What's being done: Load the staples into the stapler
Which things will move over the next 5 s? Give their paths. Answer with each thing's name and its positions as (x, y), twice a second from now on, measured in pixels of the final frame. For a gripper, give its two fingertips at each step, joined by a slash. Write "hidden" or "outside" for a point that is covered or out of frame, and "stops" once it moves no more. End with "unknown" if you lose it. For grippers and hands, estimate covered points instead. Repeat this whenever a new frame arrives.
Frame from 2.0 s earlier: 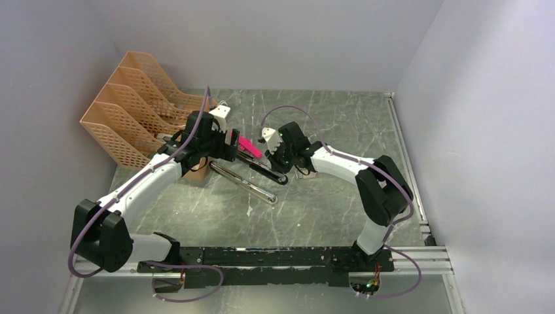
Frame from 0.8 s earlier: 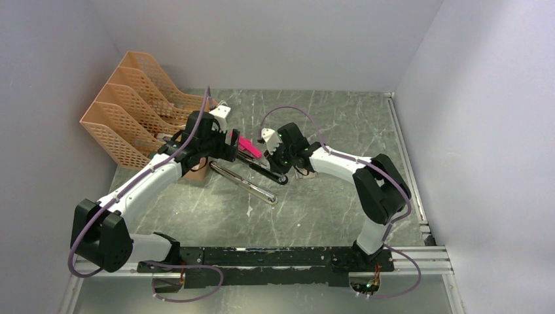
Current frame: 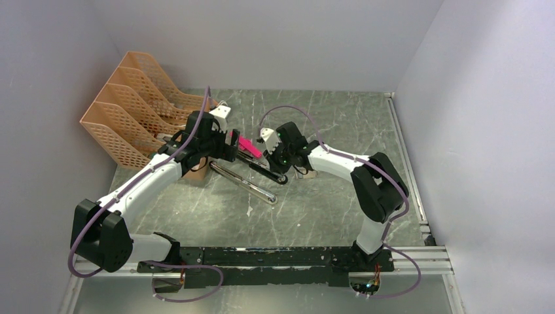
robot's right gripper: (271, 169)/(273, 168) (271, 169)/(272, 168) (271, 169)/(273, 168) (271, 169)/(272, 168) (272, 170)/(273, 168) (259, 177)/(260, 175) (228, 206)/(229, 204) (227, 208)/(228, 206) stops

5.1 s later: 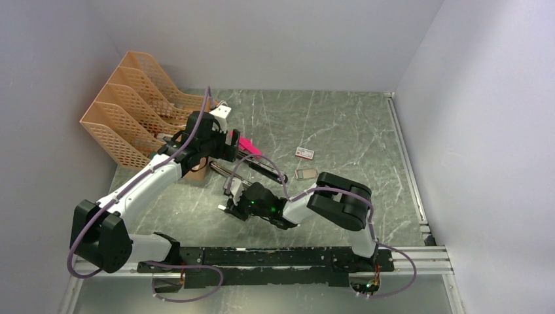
robot's left gripper: (216, 143)/(238, 151) (216, 143)/(238, 151) (213, 144)/(235, 151) (208, 137)/(229, 142) (205, 137)/(227, 141) stops
robot's right gripper: (225, 210)/(226, 208) (242, 188)/(243, 187) (269, 166)/(270, 165) stops

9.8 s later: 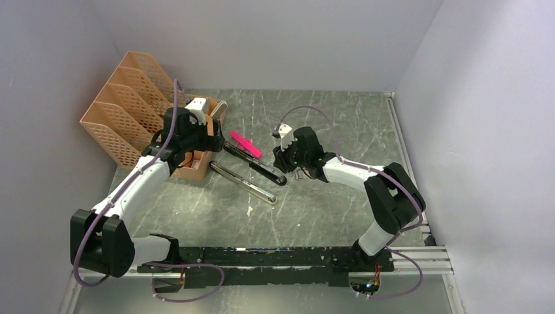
robot's right gripper: (274, 164)/(278, 160) (275, 170)/(279, 166) (273, 170)/(278, 166) (273, 169)/(277, 165) (269, 163)/(273, 159) (269, 166)/(274, 162) (273, 170)/(277, 165) (273, 171)/(277, 167) (278, 171)/(283, 167) (259, 184)/(263, 177) (260, 193)/(264, 187)

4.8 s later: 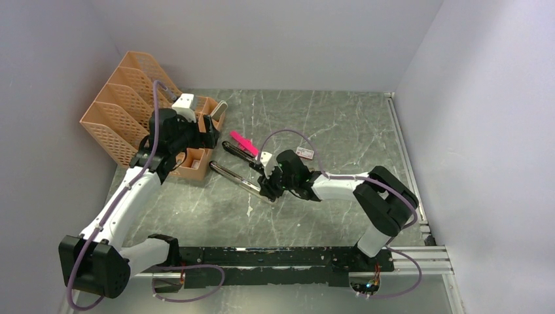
beige and silver stapler: (244, 183) (244, 184) (244, 185) (244, 186) (244, 187) (246, 188) (251, 191) (257, 195) (262, 198) stops
robot's left gripper: (197, 130)/(219, 133) (197, 131)/(219, 133) (211, 164)/(228, 158) (228, 178)/(240, 167) (231, 183)/(241, 170) (237, 178)/(242, 173) (241, 172)/(246, 171) (239, 179)/(248, 181) (238, 183)/(252, 187) (242, 188)/(257, 193) (240, 192)/(256, 197)
robot's right gripper: (260, 193)/(264, 186) (263, 194)/(265, 191) (266, 198)/(268, 195) (261, 199)/(263, 197) (261, 199)/(263, 197) (261, 199)/(263, 197) (262, 198)/(264, 196) (260, 196)/(262, 193) (258, 195)/(260, 192) (259, 196)/(262, 191) (264, 201)/(269, 191)

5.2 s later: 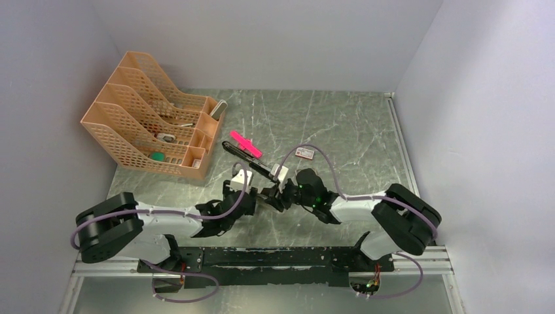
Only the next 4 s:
robot's left gripper: (239, 192)/(255, 197) (237, 192)/(252, 196) (232, 165)/(248, 165) (236, 164)/(251, 163) (237, 163)/(250, 161) stops
robot's right gripper: (264, 200)/(269, 190) (269, 203)/(274, 193) (270, 169)/(277, 162) (270, 175)/(275, 170) (274, 177)/(279, 173) (276, 177)/(278, 174) (275, 177)/(278, 174) (275, 177)/(282, 171) (274, 171)/(282, 164)

